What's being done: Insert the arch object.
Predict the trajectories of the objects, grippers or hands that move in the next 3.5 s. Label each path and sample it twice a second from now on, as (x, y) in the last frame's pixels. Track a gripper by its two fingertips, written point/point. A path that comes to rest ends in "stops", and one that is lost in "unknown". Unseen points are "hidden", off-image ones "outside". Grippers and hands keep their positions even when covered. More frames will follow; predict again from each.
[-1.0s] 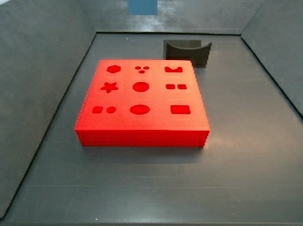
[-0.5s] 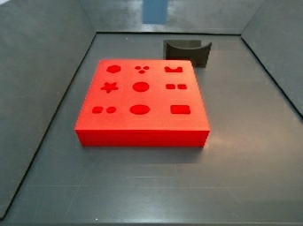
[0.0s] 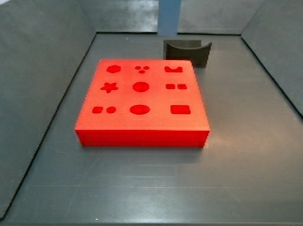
blue arch block: (169, 10) (179, 29) (183, 37) (182, 43) (176, 48) (176, 50) (174, 58) (176, 67)
robot gripper: outside (168, 25)/(192, 25) (172, 33)/(196, 33) (171, 39)/(195, 38) (165, 43)/(188, 43) (165, 46)/(188, 47) (164, 55)/(186, 55) (166, 65)/(187, 66)

